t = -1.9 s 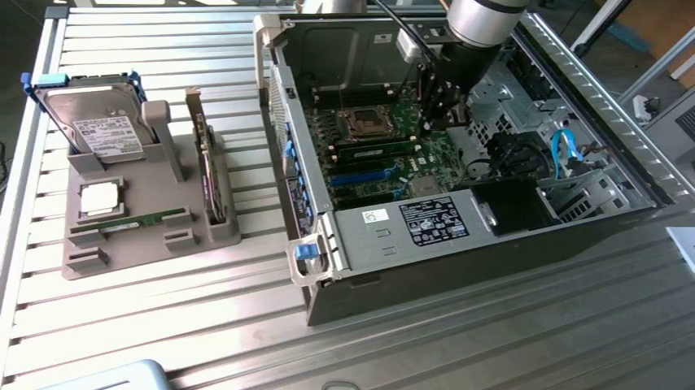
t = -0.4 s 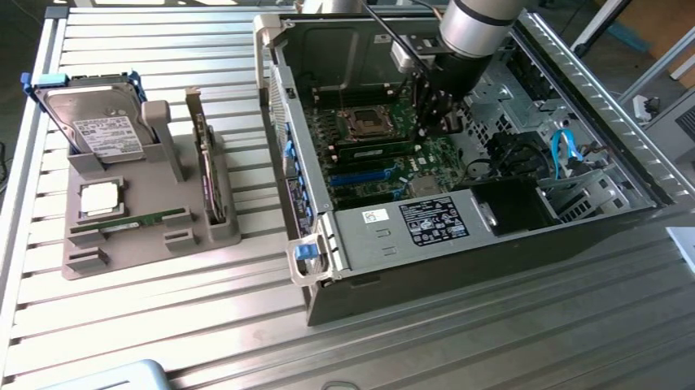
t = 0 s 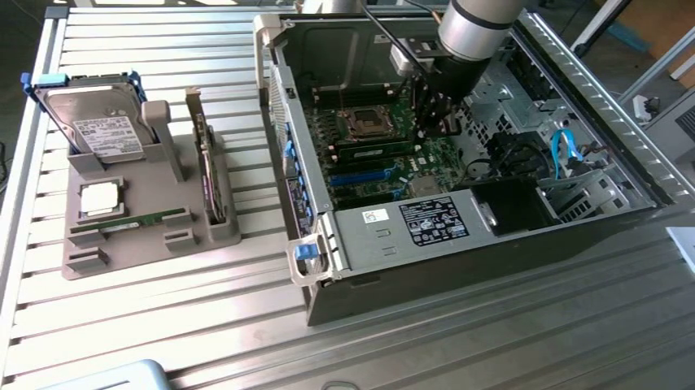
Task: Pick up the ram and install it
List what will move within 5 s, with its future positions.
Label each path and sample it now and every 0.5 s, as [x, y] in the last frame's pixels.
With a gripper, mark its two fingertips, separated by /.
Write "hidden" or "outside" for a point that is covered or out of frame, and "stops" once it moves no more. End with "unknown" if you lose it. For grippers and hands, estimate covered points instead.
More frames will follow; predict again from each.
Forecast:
gripper: [418, 139]/[418, 139] [417, 138]/[418, 138] [417, 137]/[417, 137] [415, 139]/[416, 140] [415, 139]/[415, 140] [415, 140]/[415, 140] [415, 140]/[415, 140] [417, 137]/[417, 137] [418, 134]/[418, 134] [400, 136]/[400, 136] [384, 138]/[384, 138]

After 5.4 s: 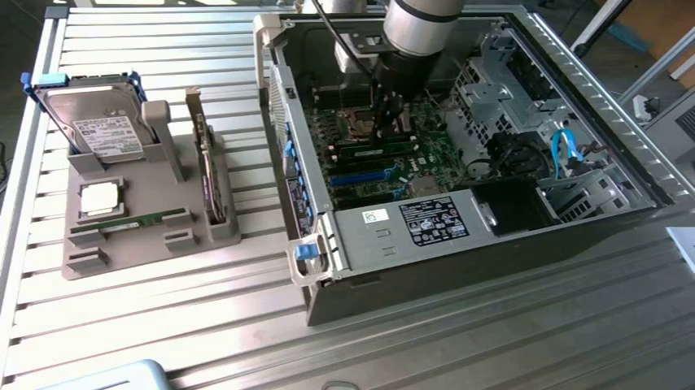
gripper: [378, 139]/[378, 139] [377, 141]/[377, 141] [377, 142]/[377, 143] [377, 143]/[377, 143] [376, 144]/[377, 144] [376, 144]/[376, 144] [376, 144]/[376, 145] [376, 144]/[376, 145] [377, 141]/[377, 142] [375, 141]/[375, 141] [360, 142]/[360, 143]

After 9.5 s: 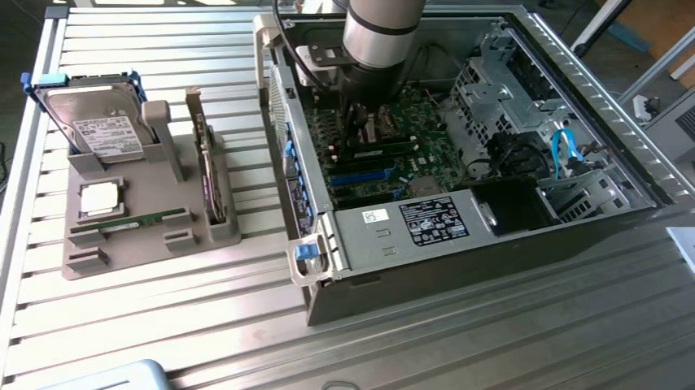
gripper: [350, 148]/[350, 148] [350, 149]/[350, 149] [351, 150]/[351, 151] [350, 151]/[350, 152] [351, 149]/[351, 149] [353, 141]/[353, 141] [355, 133]/[355, 133] [356, 130]/[356, 130] [373, 128]/[373, 128] [396, 125]/[396, 125] [404, 124]/[404, 124]

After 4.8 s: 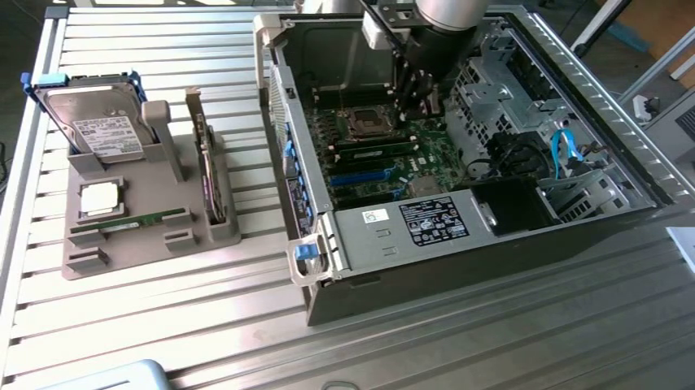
gripper: [403, 124]/[403, 124] [404, 123]/[404, 123] [412, 104]/[412, 104] [416, 93]/[416, 94] stops

